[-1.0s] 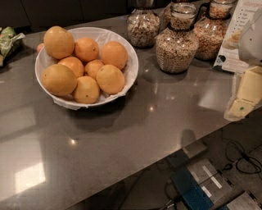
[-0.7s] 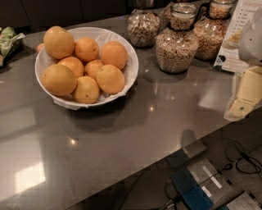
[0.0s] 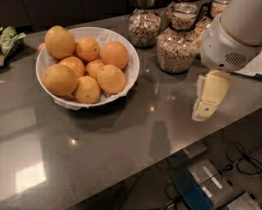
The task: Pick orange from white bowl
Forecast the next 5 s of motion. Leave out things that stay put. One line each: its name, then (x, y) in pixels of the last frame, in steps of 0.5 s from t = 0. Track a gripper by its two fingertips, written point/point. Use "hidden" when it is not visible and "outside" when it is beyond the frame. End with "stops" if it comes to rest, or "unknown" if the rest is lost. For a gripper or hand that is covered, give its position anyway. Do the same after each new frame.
robot gripper: (198, 118)/(191, 48) (169, 112)/(157, 44) (153, 107)/(139, 37) (130, 94)/(120, 24) (105, 83)/(110, 16) (100, 85)/(103, 19) (93, 87)/(96, 22) (90, 89)/(93, 25) (82, 95)/(86, 32) (74, 103)/(75, 43) (71, 106)/(72, 47)

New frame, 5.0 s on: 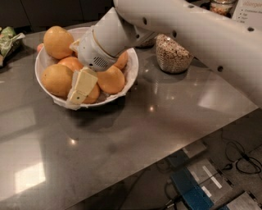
large yellowish orange: (59, 80) (59, 80) (59, 80) (59, 80) (59, 80) (59, 80) (59, 80) (58, 80) (58, 80) (61, 77) (68, 70)
robot gripper: (71, 106)/(72, 47) (68, 107)/(68, 49) (66, 105)/(65, 53) (63, 102)/(62, 57) (59, 100)/(58, 58) (55, 101)/(54, 58) (53, 101)/(52, 60) (52, 100)/(51, 65) (52, 99)/(51, 66) (55, 96)/(54, 63) (62, 88)/(61, 56)

